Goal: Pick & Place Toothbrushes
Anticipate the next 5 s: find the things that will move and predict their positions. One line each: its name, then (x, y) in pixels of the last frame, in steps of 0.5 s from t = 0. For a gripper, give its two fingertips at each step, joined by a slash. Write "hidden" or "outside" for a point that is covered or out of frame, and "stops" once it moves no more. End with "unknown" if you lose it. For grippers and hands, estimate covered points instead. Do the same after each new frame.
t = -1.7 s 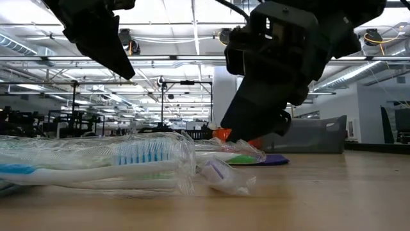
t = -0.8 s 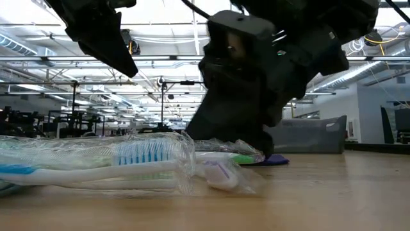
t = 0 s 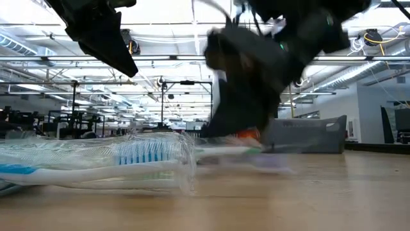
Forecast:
wrapped purple toothbrush: (221, 158) (227, 102) (234, 49) (243, 26) (243, 13) (245, 18) (239, 35) (240, 53) (258, 75) (261, 97) (259, 103)
wrapped green toothbrush: (191, 153) (189, 158) (187, 162) stops
robot's left gripper: (135, 75)/(137, 73) (150, 62)/(153, 59) (164, 42)/(170, 38) (207, 5)/outside outside outside (234, 3)/(234, 3) (236, 30)/(236, 30) (261, 56)/(261, 55) (265, 75)/(265, 75) (261, 85)/(261, 85)
robot's right gripper: (198, 149)/(199, 149) (209, 67)/(209, 67) (233, 41)/(233, 41) (239, 10)/(239, 10) outside outside (251, 13)/(251, 14) (272, 36)/(272, 40) (288, 57)/(286, 59) stops

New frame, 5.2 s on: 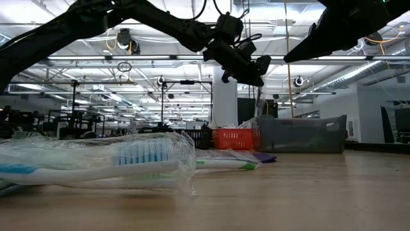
robot's left gripper: (262, 83)/(262, 83) (258, 91)/(265, 89) (259, 85)/(269, 82) (244, 70)/(251, 65) (200, 59)/(203, 51) (105, 88)/(100, 78) (22, 103)/(2, 87) outside outside outside outside
robot's right gripper: (287, 58)/(286, 60) (287, 58)/(286, 60) (287, 58)/(286, 60) (287, 58)/(286, 60) (287, 58)/(286, 60) (286, 57)/(284, 58) (283, 50)/(282, 53) stops

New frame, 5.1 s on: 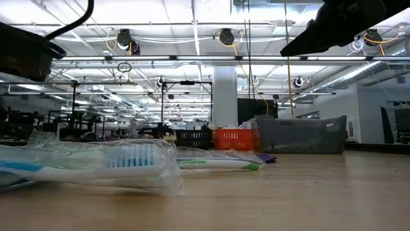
wrapped green toothbrush: (16, 155) (88, 102) (159, 50) (195, 36) (221, 31) (244, 30) (252, 30) (252, 30) (252, 30) (255, 33) (266, 41)
robot's left gripper: outside (51, 94)/(51, 94) (171, 40)/(171, 40) (201, 11)/(202, 10) (227, 13)/(227, 12) (253, 20)/(253, 20) (255, 20)/(256, 19) (255, 20)/(256, 19) (255, 21)/(256, 19) (255, 22)/(256, 19) (252, 29)/(257, 23)
robot's right gripper: (284, 52)/(282, 54) (284, 51)/(282, 54) (281, 45)/(280, 48) (265, 18)/(265, 23) (251, 9)/(251, 15) (248, 5)/(248, 14) (247, 2)/(248, 13) (247, 3)/(248, 13) (248, 5)/(248, 11) (248, 11)/(248, 11) (258, 21)/(258, 21)

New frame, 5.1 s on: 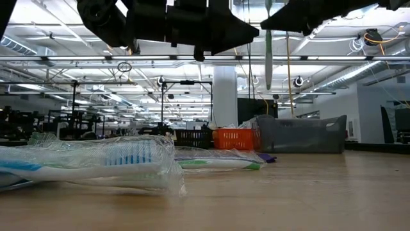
wrapped green toothbrush: (269, 42) (288, 73) (302, 99) (304, 107) (306, 114) (308, 122) (307, 137) (307, 141) stops
gray plastic bin: (299, 135) (299, 135) (299, 135) (302, 135) (305, 135) stops
robot's left gripper: (252, 35)/(257, 29) (254, 41)/(259, 35) (254, 44)/(259, 38) (254, 44)/(259, 38) (254, 47)/(259, 42) (254, 47)/(259, 42) (253, 52)/(258, 47) (238, 73)/(239, 63) (158, 113)/(154, 101) (115, 144)/(110, 134) (99, 179)/(93, 173)
robot's right gripper: (261, 25)/(261, 25) (278, 59)/(279, 59) (291, 92)/(291, 92) (303, 108)/(303, 108) (293, 114)/(293, 114) (293, 114)/(293, 114) (287, 111)/(290, 111) (282, 107)/(285, 108) (280, 105)/(282, 106) stops

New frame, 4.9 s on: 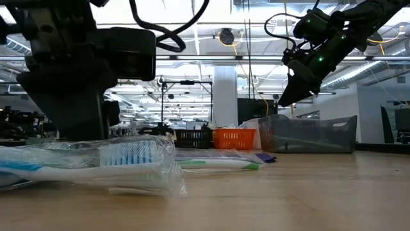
wrapped green toothbrush: (188, 162) (194, 140) (209, 103) (249, 28) (243, 30) (241, 32) (241, 32) (241, 31) (240, 32) (241, 34) (255, 51)
robot's left gripper: (103, 172)/(97, 165) (98, 176)/(98, 175) (176, 125)/(177, 125) (238, 36)/(238, 36) (237, 44)/(238, 44) (235, 46)/(235, 46) (236, 45)/(236, 45) (236, 44)/(236, 44) (237, 43)/(237, 43) (235, 46)/(236, 45) (235, 51)/(236, 50)
robot's right gripper: (279, 104)/(282, 105) (279, 104)/(282, 105) (279, 104)/(282, 105) (278, 103)/(281, 105) (268, 92)/(270, 95) (254, 62)/(255, 68) (251, 28)/(249, 36) (250, 15)/(247, 26) (249, 11)/(248, 15) (248, 10)/(248, 11) (255, 25)/(255, 26)

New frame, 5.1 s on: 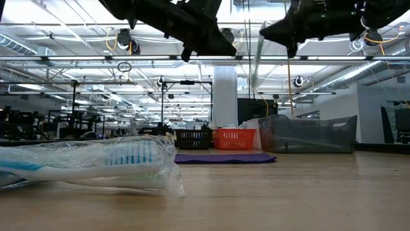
wrapped green toothbrush: (258, 56) (283, 85) (309, 99) (310, 121) (310, 136) stops
wrapped green toothbrush: (64, 171) (64, 171) (64, 171) (64, 171) (64, 171) (64, 171) (64, 171) (64, 171) (64, 171) (64, 154) (61, 137)
wrapped blue toothbrush: (77, 166) (77, 166) (77, 166) (77, 166) (77, 166) (77, 166) (77, 166) (77, 166) (77, 166) (70, 144) (76, 160)
robot's left gripper: (234, 52)/(235, 51) (235, 52)/(236, 51) (235, 52)/(236, 51) (235, 51)/(236, 50) (234, 54)/(235, 53) (217, 79)/(218, 78) (128, 106)/(126, 101) (47, 97)/(20, 79) outside outside outside
robot's right gripper: (259, 31)/(259, 32) (276, 64)/(276, 65) (294, 83)/(294, 83) (298, 100)/(298, 101) (293, 97)/(294, 100) (288, 92)/(290, 95) (282, 87)/(284, 91) stops

